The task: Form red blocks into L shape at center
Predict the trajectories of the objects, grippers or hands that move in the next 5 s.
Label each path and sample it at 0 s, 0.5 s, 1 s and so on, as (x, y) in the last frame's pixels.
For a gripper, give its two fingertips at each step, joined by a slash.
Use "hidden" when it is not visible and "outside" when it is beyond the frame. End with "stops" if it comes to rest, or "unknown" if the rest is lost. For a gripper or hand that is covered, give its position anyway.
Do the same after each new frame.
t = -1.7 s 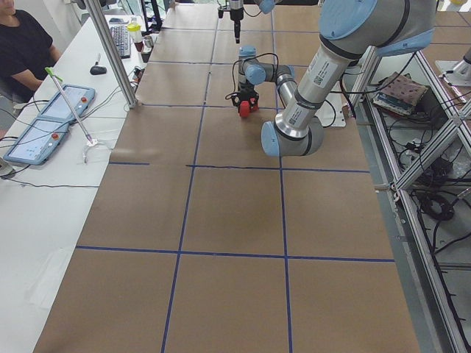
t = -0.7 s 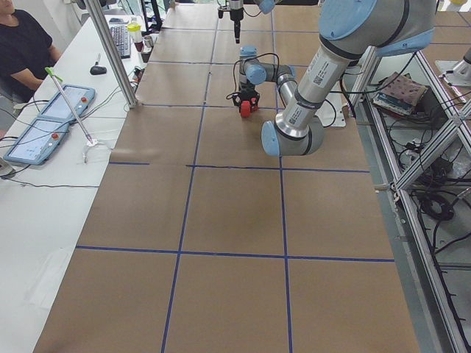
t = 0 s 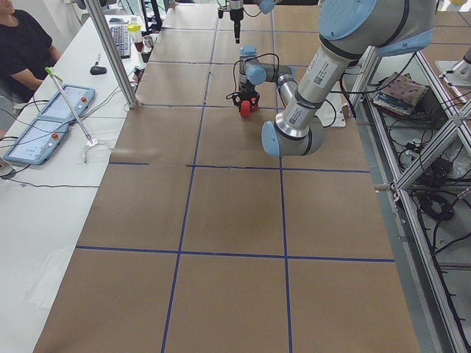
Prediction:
robot's left gripper: (250, 112)/(241, 112) (250, 112)/(240, 112) (250, 112)/(240, 112) (253, 110)/(237, 110) (255, 104)/(238, 104) (253, 99)/(237, 96) (243, 109)/(227, 101) (231, 120)/(218, 109) (224, 126)/(214, 113) (218, 132)/(212, 118) (212, 149)/(210, 133)
robot's right gripper: (238, 45)/(239, 38) (238, 45)/(239, 38) (238, 45)/(239, 38) (238, 45)/(239, 38) (238, 45)/(239, 38) (238, 44)/(238, 36) (230, 31)/(233, 25) (226, 22)/(229, 16) (224, 17)/(226, 11) (224, 14)/(226, 8) (224, 9)/(226, 3)

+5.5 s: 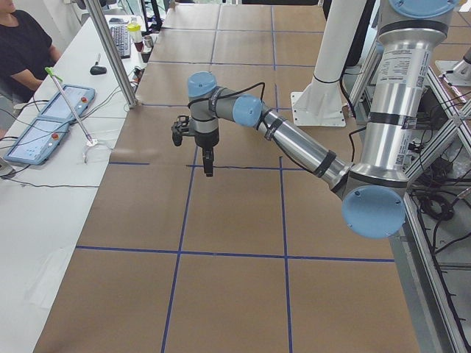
robot's left gripper: (210, 175)/(210, 157) (205, 202)/(206, 181) (203, 233)/(206, 208) (214, 253)/(216, 226) (221, 249)/(222, 222) (212, 241)/(215, 215) (216, 246)/(219, 220) (215, 246)/(219, 220) (218, 249)/(221, 223) (218, 250)/(221, 224) (219, 254)/(221, 228)
robot's right gripper: (225, 4)/outside (226, 4)/outside (228, 4)/outside (229, 3)/outside (230, 5)/outside (232, 6)/outside (233, 5)/outside (237, 6)/(239, 1) (242, 8)/(244, 2) stops

